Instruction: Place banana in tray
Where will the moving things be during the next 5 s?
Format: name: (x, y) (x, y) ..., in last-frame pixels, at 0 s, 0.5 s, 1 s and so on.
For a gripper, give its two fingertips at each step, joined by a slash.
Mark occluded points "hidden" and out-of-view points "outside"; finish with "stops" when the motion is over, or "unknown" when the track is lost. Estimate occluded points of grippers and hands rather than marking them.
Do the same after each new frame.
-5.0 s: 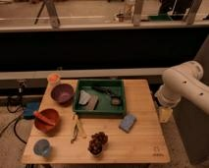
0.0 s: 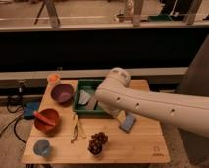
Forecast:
robot's right gripper: (119, 124)/(98, 108) (113, 122)/(91, 108) (106, 121)/(84, 108) (100, 121)/(78, 108) (93, 126)/(74, 112) (89, 127)/(73, 112) (85, 125)/(72, 110) (83, 126)/(70, 112) (82, 126)/(66, 115) (80, 127)/(63, 118) (80, 128)/(63, 121)

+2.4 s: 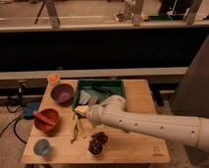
yellow banana peel: (78, 126) (78, 126) (78, 126) (78, 126) (78, 126) (78, 126) (79, 124) (81, 122) (82, 119) (84, 116) (86, 113)
robot's right gripper: (90, 127)/(73, 112) (86, 125)/(72, 109) (84, 126)/(70, 112) (82, 126)/(67, 114) (81, 127)/(64, 117) (81, 128)/(63, 120) (76, 128)/(68, 124) (74, 125)/(72, 124) (75, 122)/(74, 121) (81, 116)/(79, 115) (85, 109)/(83, 108)

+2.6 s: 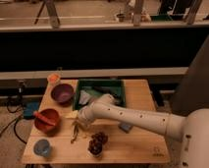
yellow banana peel: (78, 126) (80, 124) (81, 121) (83, 118) (84, 116) (86, 113) (87, 110) (89, 107) (91, 105) (92, 102) (94, 99)
robot's right gripper: (80, 128)/(63, 121) (76, 127)/(69, 124) (73, 124)/(72, 124) (76, 120)/(74, 120) (82, 115)/(80, 115) (86, 108)/(85, 108) (91, 103)/(89, 103) (94, 100)/(93, 99) (95, 98)/(94, 98) (94, 97)/(93, 97) (96, 97)/(92, 95)

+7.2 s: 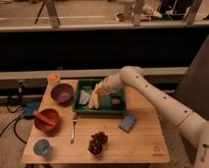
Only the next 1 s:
yellow banana peel: (94, 97) (100, 100) (103, 102)
robot's right gripper: (97, 96)/(91, 93) (102, 96)/(92, 88) (108, 94)/(93, 84)

